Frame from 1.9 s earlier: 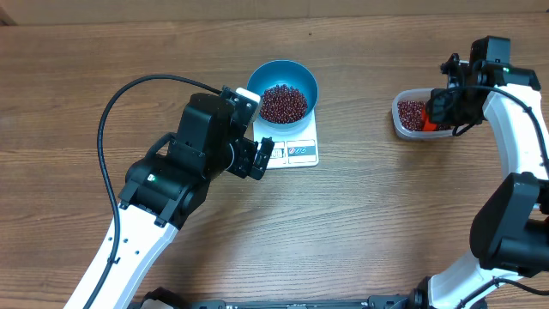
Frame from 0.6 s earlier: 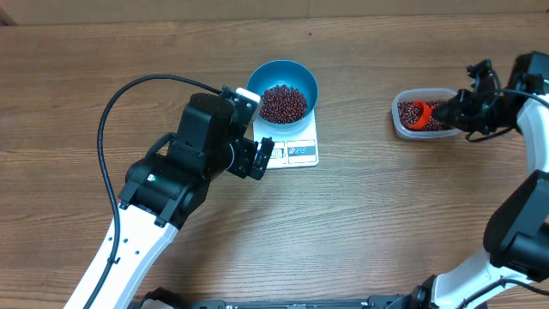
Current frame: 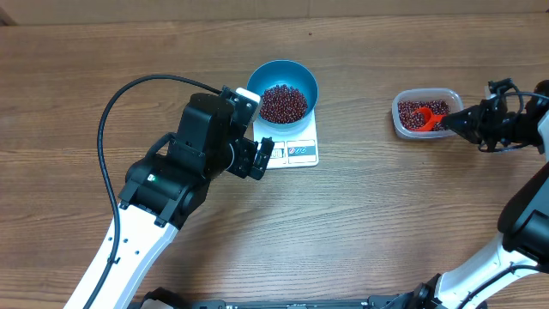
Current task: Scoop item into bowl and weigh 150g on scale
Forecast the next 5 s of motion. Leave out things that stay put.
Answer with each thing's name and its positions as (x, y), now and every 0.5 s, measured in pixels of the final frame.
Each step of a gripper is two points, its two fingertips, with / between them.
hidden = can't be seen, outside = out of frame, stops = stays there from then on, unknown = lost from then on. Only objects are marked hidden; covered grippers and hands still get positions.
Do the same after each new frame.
red measuring scoop with blue handle: (430, 119) (425, 116) (421, 113) (423, 111) (428, 108) (417, 100) (384, 84) (340, 76) (312, 77) (299, 83) (295, 84)
robot's right gripper: (444, 122)/(444, 122) (448, 125)/(448, 125) (426, 111)/(426, 111) (437, 112)/(437, 112) (451, 114)/(451, 114) (454, 106)/(454, 106) (411, 89)/(411, 89) (361, 74)/(361, 74) (332, 78)/(332, 78) (320, 83)/(320, 83) (318, 84)/(318, 84)

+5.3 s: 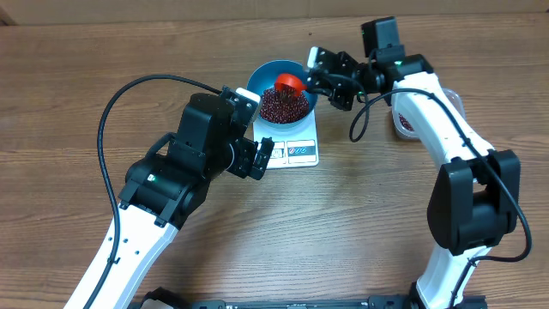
red measuring scoop with blue handle: (293, 84) (287, 73) (312, 51) (393, 77) (433, 94) (425, 111) (431, 113) (422, 117) (425, 115) (426, 108) (426, 101)
robot's right gripper: (309, 87)/(309, 87) (306, 78)/(306, 78) (334, 60)/(334, 60) (401, 81)/(401, 81) (442, 95)/(442, 95) (433, 108)/(433, 108) (437, 110)/(437, 110) (424, 115)/(424, 115) (438, 113)/(438, 113) (442, 113)/(442, 113) (448, 100)/(448, 100)

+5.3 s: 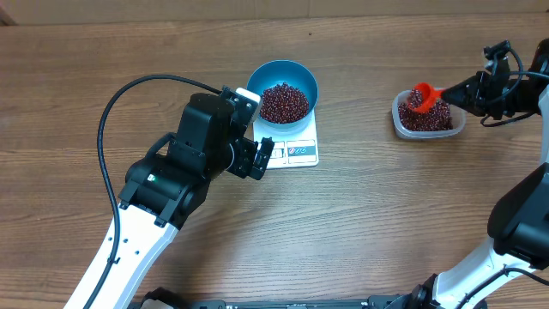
red measuring scoop with blue handle: (426, 97) (416, 83) (361, 84) (324, 80) (307, 74) (303, 71) (298, 72) (298, 73) (300, 71) (302, 70) (304, 70)
robot's right gripper: (443, 96)/(443, 96) (436, 86)/(436, 86) (382, 84)/(382, 84) (338, 79)/(338, 79) (323, 73)/(323, 73) (323, 71)/(323, 71) (315, 73)/(315, 73) (315, 73)/(315, 73) (316, 72)/(316, 72) stops

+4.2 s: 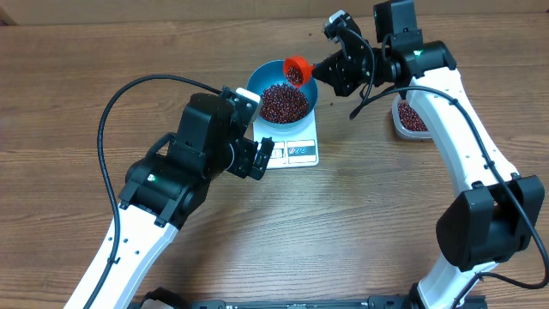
red measuring scoop with blue handle: (300, 70) (303, 70) (305, 70) (306, 71) (305, 72) (305, 72) (302, 73) (294, 77) (326, 76) (394, 82) (444, 87)
robot's right gripper: (317, 72)/(317, 72) (320, 71)/(320, 71) (320, 71)/(320, 71) (321, 73)/(321, 73) (320, 74)/(320, 74) (320, 74)/(320, 74) (319, 74)/(319, 74) (310, 77)/(310, 77) (331, 72)/(331, 72) (415, 83)/(415, 83) (467, 89)/(468, 89)

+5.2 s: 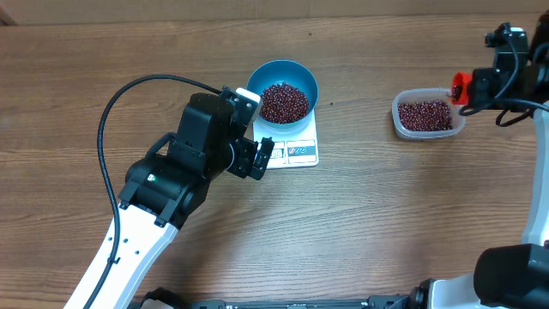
red measuring scoop with blue handle: (463, 88) (458, 85) (453, 81) (443, 85) (426, 101) (415, 114) (418, 119) (422, 121) stops
robot's right gripper: (472, 90)/(472, 90) (463, 87)/(463, 86) (464, 85)/(464, 85) (450, 87)/(450, 87) (432, 105)/(441, 111) (419, 114)/(447, 135) (424, 132)/(461, 157) (414, 127)/(454, 136) (412, 128)/(454, 131) stops

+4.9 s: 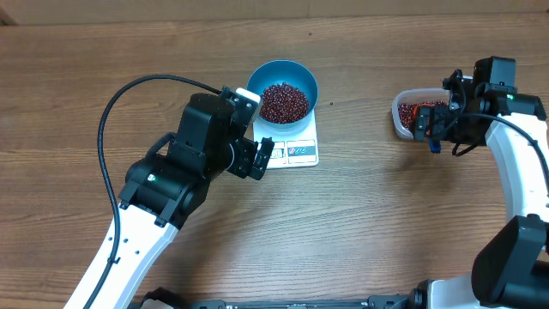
robot's left gripper: (224, 122)/(268, 143) (224, 122)/(269, 143) (224, 124)/(268, 144) (223, 125)/(268, 145) (202, 150)/(247, 167) (173, 154)/(220, 166) (151, 157)/(202, 167) (139, 165)/(193, 174) (153, 177)/(200, 184) (146, 179)/(193, 182) (146, 179)/(193, 182)

